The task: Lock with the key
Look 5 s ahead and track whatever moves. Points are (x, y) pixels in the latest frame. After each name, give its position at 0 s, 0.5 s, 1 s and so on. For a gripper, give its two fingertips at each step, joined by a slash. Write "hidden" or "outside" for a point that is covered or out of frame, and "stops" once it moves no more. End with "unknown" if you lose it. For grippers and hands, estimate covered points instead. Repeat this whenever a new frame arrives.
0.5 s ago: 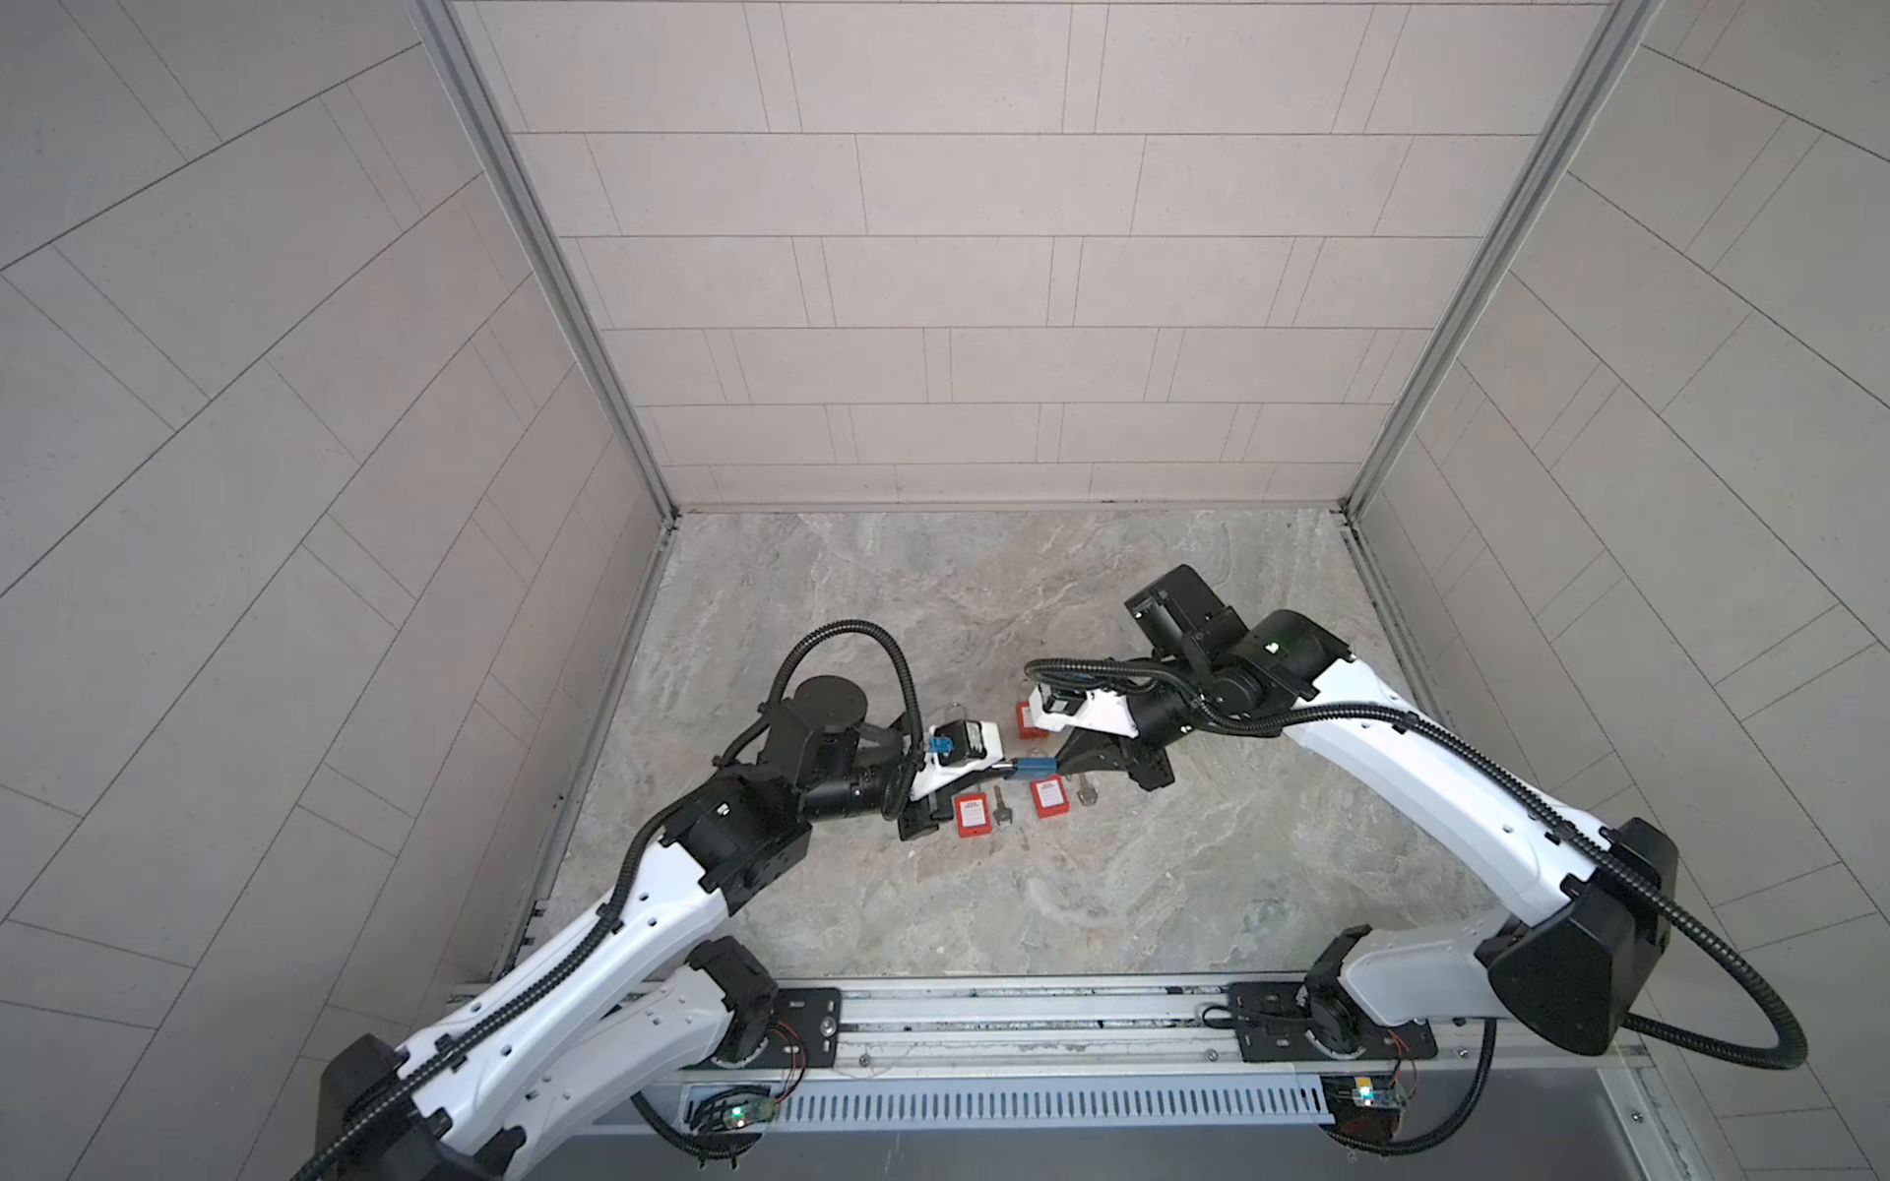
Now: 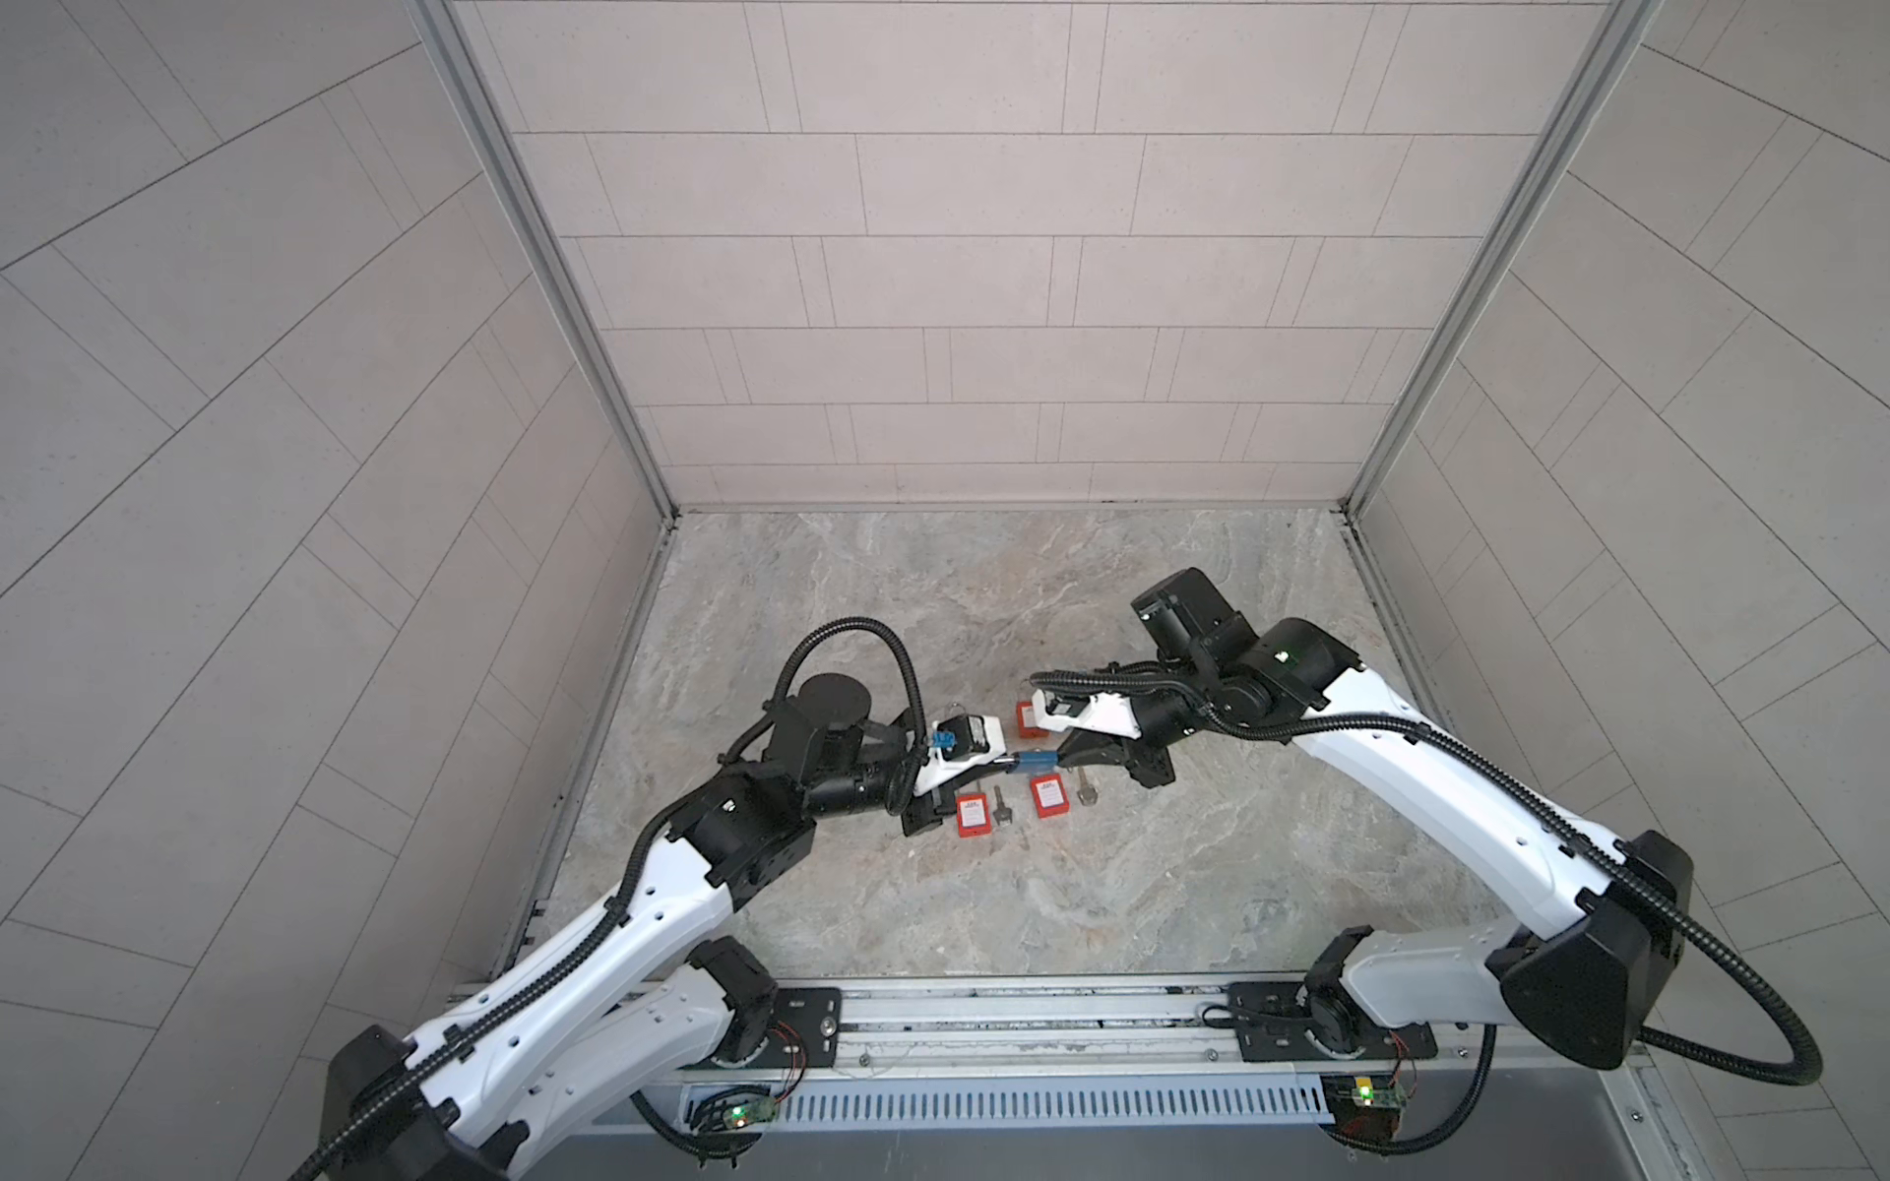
blue padlock: (1028, 762) (1026, 765) (1025, 769) (1025, 771) (1026, 772) (1028, 774) (1020, 771) (950, 792) (888, 828) stops
left gripper: (1007, 759)/(1007, 771) (1006, 762)/(1006, 774) (1004, 766)/(1004, 778) (1005, 768)/(1005, 780) (1006, 769)/(1006, 781) (1007, 771)/(1007, 782) (1000, 768)/(1000, 780) (937, 784)/(932, 798) (888, 819)/(875, 824) stops
right gripper: (1060, 753)/(1060, 765) (1072, 761)/(1072, 771) (1085, 770)/(1085, 777) (1084, 774)/(1084, 780) (1073, 774)/(1073, 781) (1063, 774)/(1063, 782) (1088, 783)/(1088, 792) (1078, 743)/(1078, 752) (1075, 720)/(1077, 729) (1071, 711)/(1074, 720) (1061, 706)/(1064, 715)

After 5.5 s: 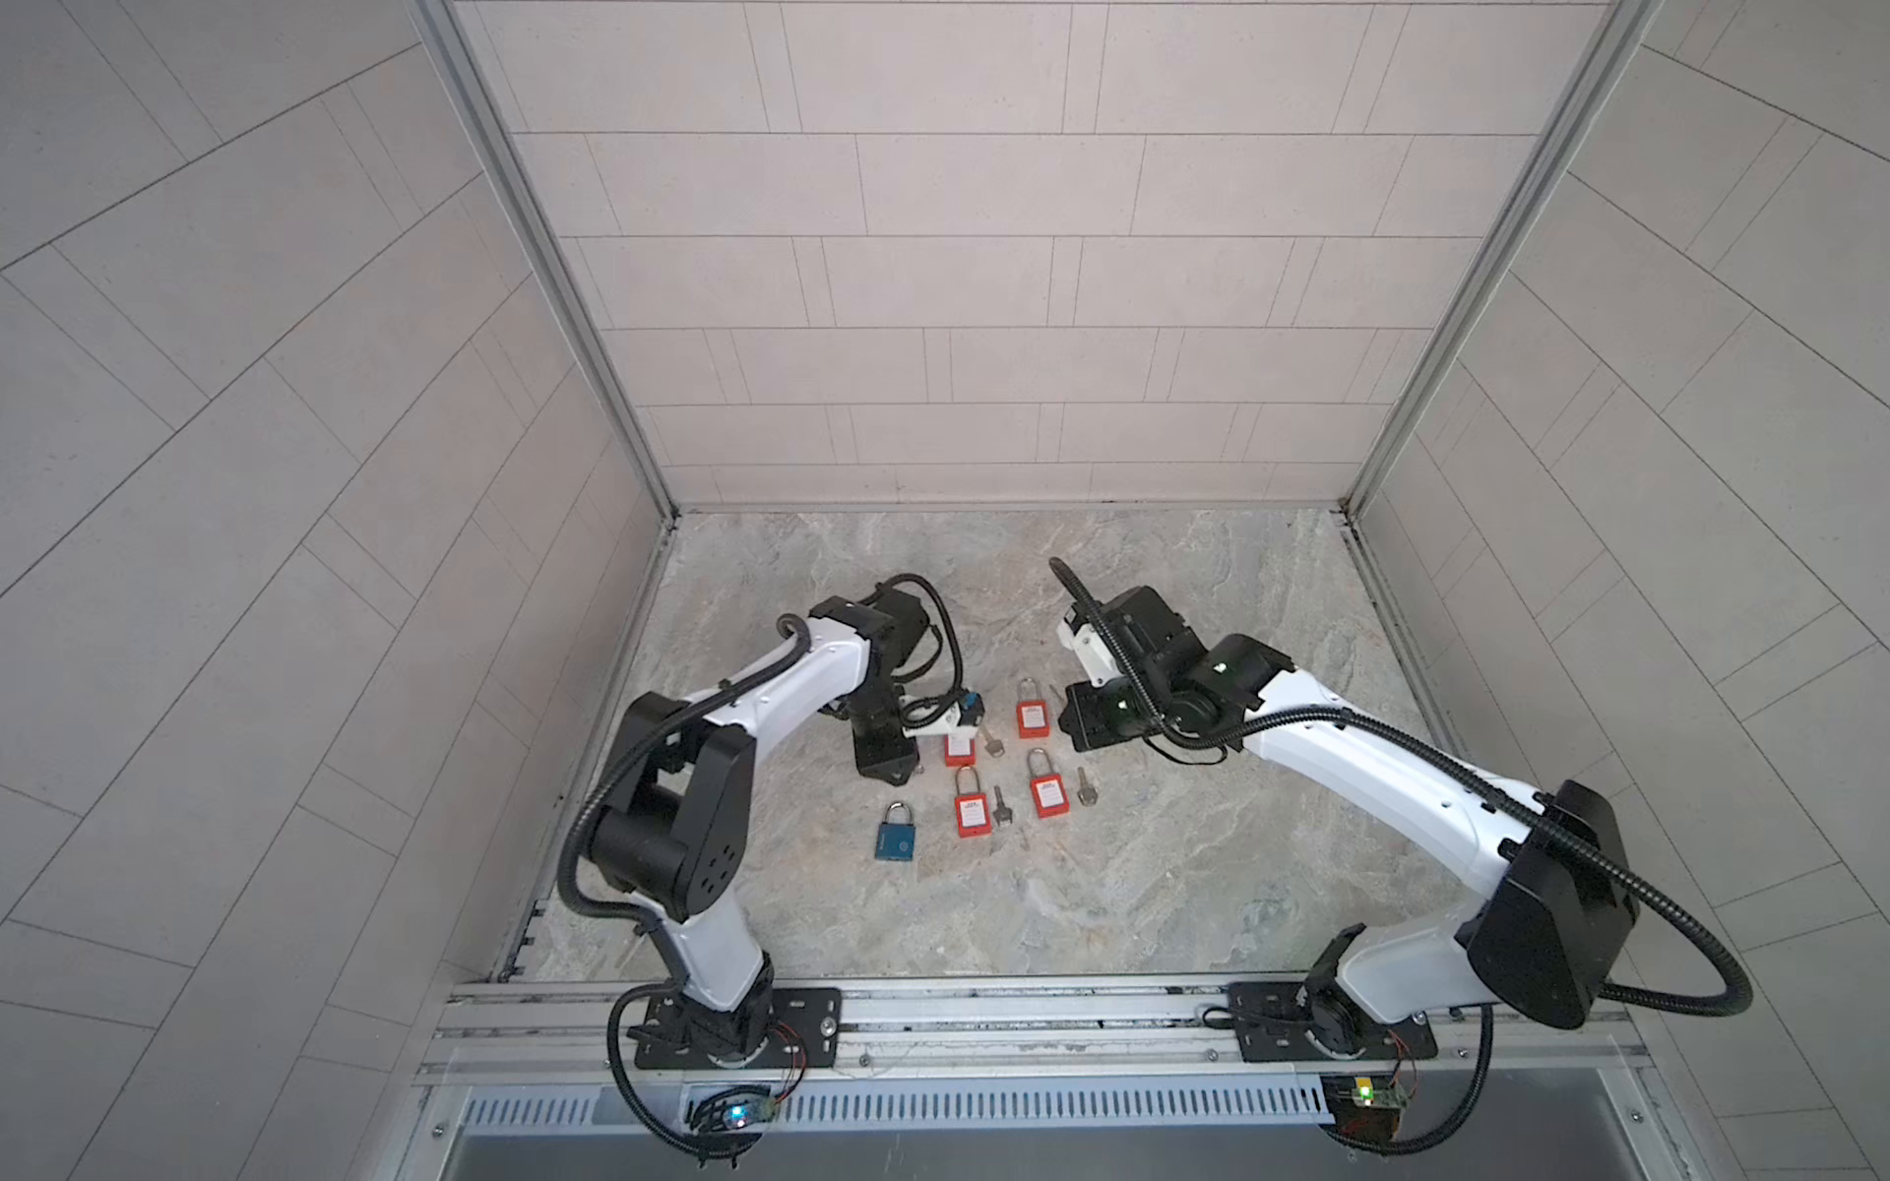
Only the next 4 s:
left gripper: (907, 779)/(889, 782) (865, 723)/(841, 755) (855, 713)/(839, 740) (854, 722)/(841, 743) (854, 729)/(842, 750) (851, 725)/(839, 744) (818, 700)/(802, 708) (812, 695)/(789, 698) (817, 664)/(793, 669)
right gripper: (1060, 720)/(1063, 729) (984, 787)/(990, 793) (950, 806)/(955, 812) (927, 822)/(933, 825) (916, 825)/(934, 828) (928, 807)/(948, 808) (1106, 703)/(1124, 709) (1211, 714)/(1234, 714) (1208, 705)/(1232, 707)

